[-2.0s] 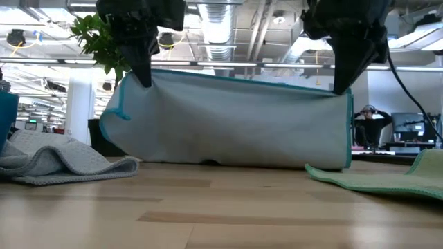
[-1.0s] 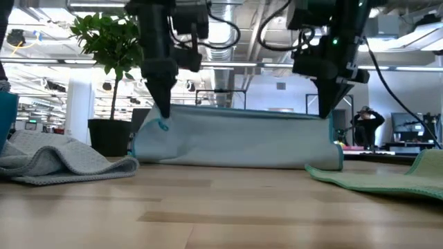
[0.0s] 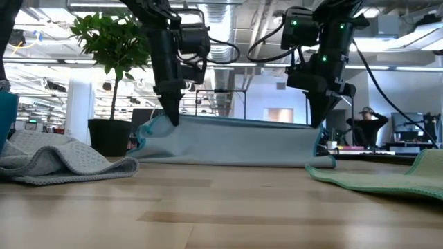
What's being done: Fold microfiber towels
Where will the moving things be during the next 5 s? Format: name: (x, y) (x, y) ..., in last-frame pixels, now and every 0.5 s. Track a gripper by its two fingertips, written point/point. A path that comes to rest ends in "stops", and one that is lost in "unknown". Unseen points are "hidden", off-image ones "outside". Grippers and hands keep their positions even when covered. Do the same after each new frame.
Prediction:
light blue towel with teal trim: (230, 142) (235, 155) (235, 156) (234, 157) (233, 157) (232, 157) (225, 155) (215, 152) (204, 149) (189, 149) (174, 149)
robot's left gripper: (174, 126)/(174, 126) (172, 132)/(173, 133) (167, 131)/(168, 131) (173, 94)/(173, 91) (174, 74)/(175, 69) (177, 72)/(179, 67) (177, 72)/(179, 67) (177, 71)/(179, 66) (176, 71)/(178, 65) (172, 61)/(174, 54) (166, 42)/(168, 35)
robot's right gripper: (314, 127)/(314, 127) (311, 128)/(314, 127) (310, 129)/(316, 129) (315, 125)/(307, 128) (320, 151)/(313, 150) (325, 163)/(318, 161) (319, 177)/(316, 174) (298, 145)/(297, 145) (224, 117)/(224, 117) (184, 111)/(184, 110) (172, 115)/(172, 114)

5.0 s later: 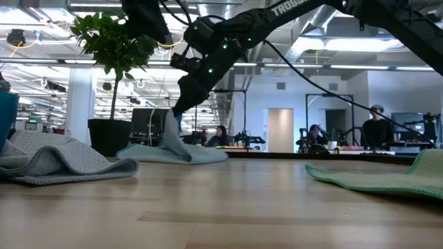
light blue towel with teal trim: (174, 149) (172, 150) (171, 153) (170, 154) (170, 154) (170, 154) (170, 154) (150, 149) (130, 143) (90, 122) (44, 97)
robot's left gripper: (166, 42)/(168, 35) (166, 42)/(168, 34) (151, 50)/(153, 44) (139, 90)/(136, 87) (166, 137)/(163, 138) (174, 161)/(171, 165) (173, 162)/(170, 165) (163, 166)/(163, 166) (132, 138)/(132, 138) (81, 79)/(81, 79) (3, 10)/(3, 10)
robot's right gripper: (172, 115)/(172, 114) (168, 111)/(169, 110) (176, 104)/(179, 104) (215, 70)/(218, 76) (215, 43)/(217, 52) (216, 47)/(218, 56) (216, 47)/(218, 56) (217, 46)/(219, 54) (231, 24)/(234, 36) (235, 7)/(238, 22) outside/(238, 15)

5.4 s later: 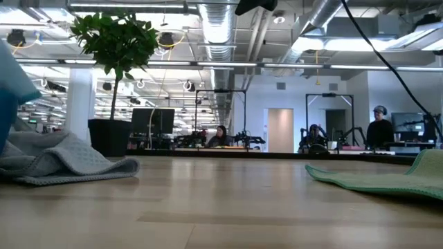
green microfiber towel: (395, 178) (395, 178) (395, 178) (395, 178) (395, 178) (395, 178) (395, 178) (394, 179) (391, 181) (389, 183) (359, 182)
robot's left gripper: outside outside outside outside outside (178, 13)/(175, 3) (255, 79)/(255, 74) (310, 141)/(311, 140) (323, 164)/(326, 165) (298, 185)/(299, 187) (247, 173)/(247, 173)
robot's right gripper: outside/(238, 15) outside/(238, 10) outside/(238, 10) outside/(253, 9) outside/(327, 3) outside outside stops

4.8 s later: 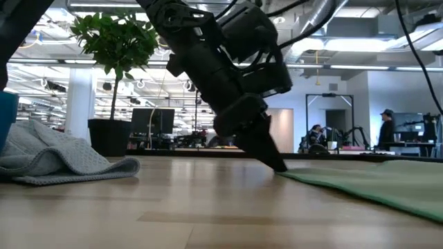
green microfiber towel: (388, 185) (317, 178) (291, 166) (270, 156) (270, 156) (270, 156) (264, 152) (248, 144) (234, 138) (221, 130) (209, 122)
robot's left gripper: (275, 190)/(275, 190) (204, 144)/(204, 144) (201, 101)/(201, 101) (200, 86)/(200, 86) (203, 84)/(203, 84) (205, 83)/(205, 83) (202, 78)/(202, 78) (194, 61)/(194, 61) (187, 54)/(187, 54) (188, 40)/(188, 40) (189, 19)/(189, 19)
robot's right gripper: outside outside (287, 22)/(288, 35) (254, 86)/(252, 95) (240, 119)/(233, 127) (231, 106)/(222, 116) (251, 109)/(241, 119) (259, 111)/(250, 121) (264, 111)/(255, 120) (257, 113)/(248, 121) (246, 113)/(239, 120)

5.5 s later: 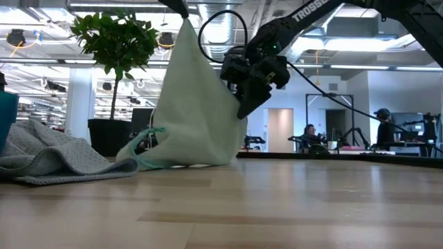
green microfiber towel: (196, 115) (193, 113) (191, 112) (188, 110) (210, 110) (232, 109) (246, 110) (247, 111) (248, 112) (247, 121) (246, 131)
robot's left gripper: (187, 17)/(187, 17) outside outside (168, 11)/(168, 11) (154, 18)/(154, 18) (165, 34)/(165, 34) (187, 42)/(187, 42) (185, 43)/(185, 43) (171, 41)/(171, 41) (144, 81)/(144, 81) (156, 101)/(156, 101)
robot's right gripper: (239, 117)/(233, 122) (239, 117)/(232, 122) (233, 119)/(232, 119) (249, 110)/(249, 111) (269, 71)/(269, 71) (283, 55)/(283, 55) (289, 55)/(290, 55) (314, 59)/(314, 60) (339, 83)/(339, 83) (353, 91)/(353, 92) (334, 118)/(334, 118)

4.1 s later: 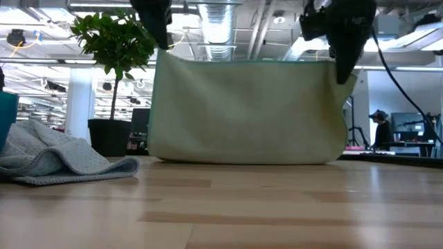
green microfiber towel: (248, 113) (247, 123) (246, 133) (244, 144) (245, 147) (249, 156) (249, 157) (249, 157) (249, 157) (254, 155) (266, 151)
robot's left gripper: (166, 48)/(166, 48) (138, 87)/(138, 87) (158, 108)/(158, 108) (163, 121)/(163, 121) (170, 121)/(170, 121) (166, 129)/(171, 131) (172, 133)/(168, 132) (167, 156)/(162, 157) (161, 166)/(156, 169) (171, 151)/(171, 151) (235, 116)/(235, 116)
robot's right gripper: (341, 84)/(341, 84) (355, 94)/(355, 95) (330, 126)/(330, 126) (318, 132)/(318, 132) (314, 132)/(315, 132) (306, 129)/(309, 128) (299, 100)/(302, 104) (299, 97)/(301, 101) (299, 97)/(301, 100) (310, 95)/(312, 98) (313, 83)/(315, 86)

